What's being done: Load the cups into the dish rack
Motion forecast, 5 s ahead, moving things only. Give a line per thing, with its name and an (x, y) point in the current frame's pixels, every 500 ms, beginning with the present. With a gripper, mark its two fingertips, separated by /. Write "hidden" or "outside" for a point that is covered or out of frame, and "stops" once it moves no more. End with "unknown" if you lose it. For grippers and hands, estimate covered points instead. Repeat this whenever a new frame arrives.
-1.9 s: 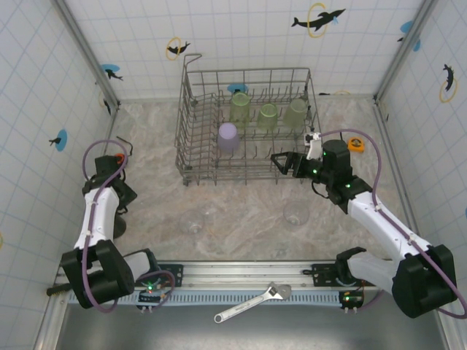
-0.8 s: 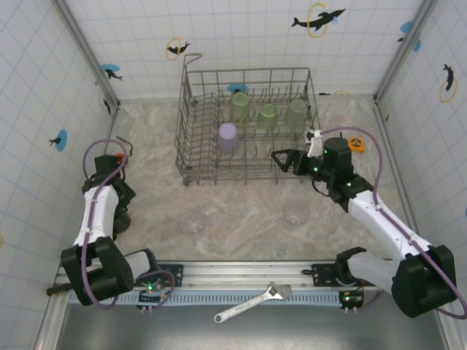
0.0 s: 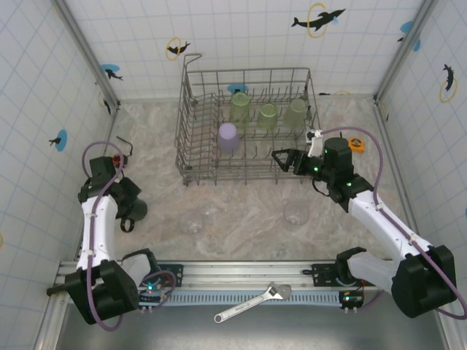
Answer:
black mug: (133, 210) (135, 189) (138, 162) (142, 136) (145, 109) (179, 97) (207, 88) (237, 94) (258, 103) (264, 108) (265, 111)
robot's left gripper: (131, 197)/(132, 197) (132, 179)/(132, 178) (126, 151)/(126, 150) (128, 127)/(128, 126) (140, 104)/(141, 103) (171, 86)/(172, 85) (208, 85)/(209, 85) (239, 93)/(240, 93) (260, 109)/(261, 109) (264, 111)/(265, 111) (264, 118)/(265, 119)
robot's right gripper: (273, 154)/(290, 156) (269, 156)/(286, 158) (265, 155)/(282, 156) (261, 155)/(279, 157) (259, 141)/(277, 144) (251, 124)/(270, 129) (252, 108)/(268, 121) (257, 101)/(266, 120) (266, 99)/(267, 122) (269, 93)/(263, 118) (267, 98)/(258, 122)

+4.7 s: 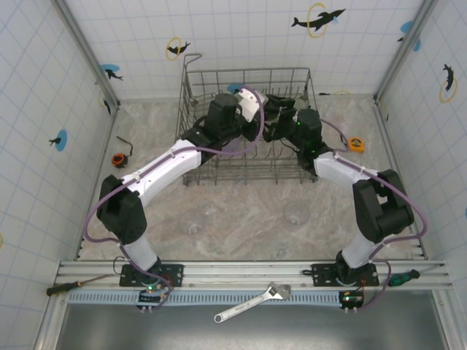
black mug: (265, 109) (265, 112) (265, 112) (265, 109) (265, 103) (264, 100) (265, 106) (265, 114) (264, 118) (262, 122) (261, 127)
robot's left gripper: (265, 114)/(266, 115) (264, 118)/(265, 119) (262, 119)/(263, 119) (258, 117)/(261, 120) (252, 108)/(265, 118) (240, 104)/(261, 117) (231, 101)/(255, 113) (227, 100)/(254, 110) stops
robot's right gripper: (268, 96)/(260, 120) (267, 98)/(257, 119) (265, 97)/(255, 118) (264, 95)/(255, 115) (264, 90)/(259, 109) (266, 85)/(269, 100) (260, 93)/(272, 99) (255, 110)/(269, 106) (254, 113)/(270, 106) (252, 120)/(267, 113) (250, 124)/(265, 115)

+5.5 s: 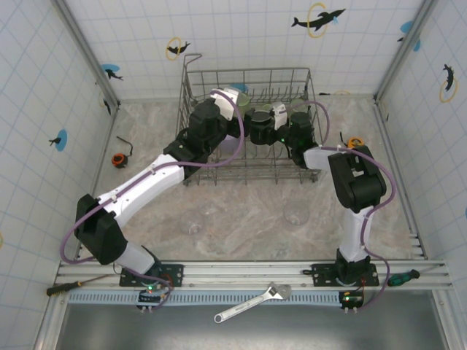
black mug: (260, 128) (260, 132) (260, 137) stops
robot's left gripper: (226, 100)/(253, 110) (226, 99)/(253, 109) (226, 99)/(253, 109) (222, 101)/(250, 110) (194, 105)/(224, 104) (177, 126)/(206, 121) (174, 130)/(204, 125) (177, 131)/(206, 127) (180, 132)/(209, 129) stops
robot's right gripper: (251, 125)/(265, 116) (249, 126)/(267, 115) (249, 125)/(267, 116) (254, 112)/(273, 103) (261, 111)/(283, 106) (273, 124)/(297, 122) (277, 143)/(302, 142) (276, 171)/(303, 169) (279, 196)/(301, 195) (277, 208)/(292, 207) (282, 215)/(288, 215)

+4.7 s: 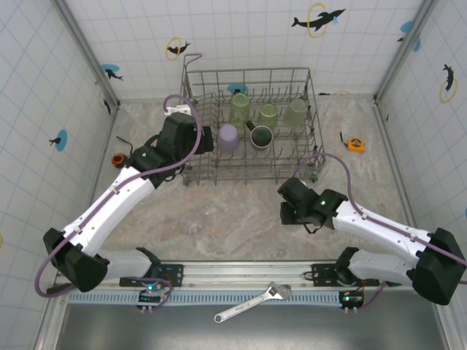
clear plastic cup: hidden hidden hidden hidden (293, 150) (282, 129) (271, 113) (263, 107) (254, 106) (250, 104) (247, 102)
robot's left gripper: (180, 133)/(209, 131) (180, 133)/(209, 131) (181, 133)/(210, 131) (182, 132)/(211, 129) (184, 131)/(213, 129) (195, 118)/(223, 116) (212, 110)/(235, 102) (229, 105)/(246, 95) (236, 108)/(249, 95) (239, 110)/(250, 97) (240, 102)/(246, 93)
robot's right gripper: (281, 214)/(293, 214) (284, 213)/(285, 213) (287, 201)/(288, 201) (296, 170)/(297, 170) (291, 146)/(292, 146) (280, 120)/(281, 120) (276, 110)/(276, 110) (270, 104)/(270, 104) (262, 104)/(262, 104) stops

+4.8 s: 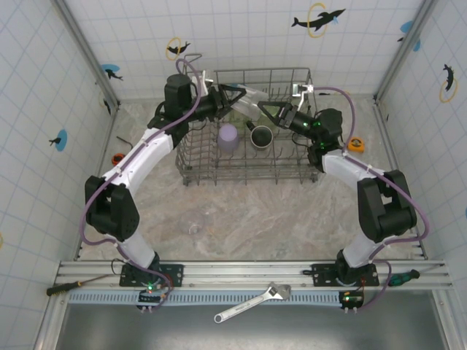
clear plastic cup: (249, 102) (243, 102) (238, 101) (224, 106) (209, 113) hidden hidden hidden hidden hidden hidden
robot's left gripper: (240, 103)/(246, 94) (241, 106)/(248, 97) (227, 98)/(240, 92) (203, 103)/(220, 101) (191, 106)/(208, 107) (191, 111)/(208, 114) (191, 115)/(208, 117) (190, 118)/(206, 119) (190, 120)/(207, 122) (187, 121)/(209, 122) (185, 121)/(209, 122)
robot's right gripper: (259, 103)/(259, 103) (256, 105)/(256, 106) (255, 112)/(262, 113) (267, 124)/(277, 124) (271, 130)/(283, 129) (272, 134)/(285, 133) stops

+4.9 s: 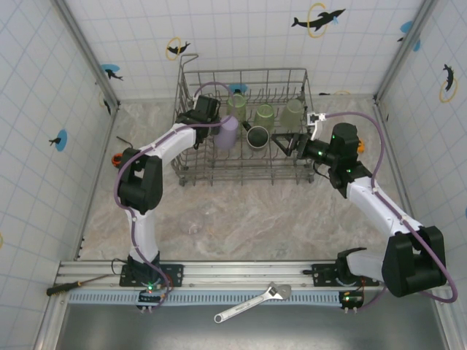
robot's left gripper: (186, 121)/(209, 122) (182, 120)/(206, 121) (179, 116)/(203, 115) (180, 105)/(205, 101) (169, 90)/(196, 81) (144, 103)/(172, 89) (121, 137)/(148, 124) (110, 169)/(135, 154) (110, 179)/(132, 164) (112, 184)/(131, 170) (118, 181)/(132, 172)
robot's right gripper: (273, 136)/(285, 136) (273, 136)/(285, 137) (271, 137)/(284, 138) (269, 138)/(281, 139) (269, 143)/(282, 143) (270, 145)/(283, 145) (270, 147)/(283, 147) (270, 147)/(283, 147) (266, 150)/(279, 150) (264, 152)/(277, 152) (262, 153)/(275, 154)

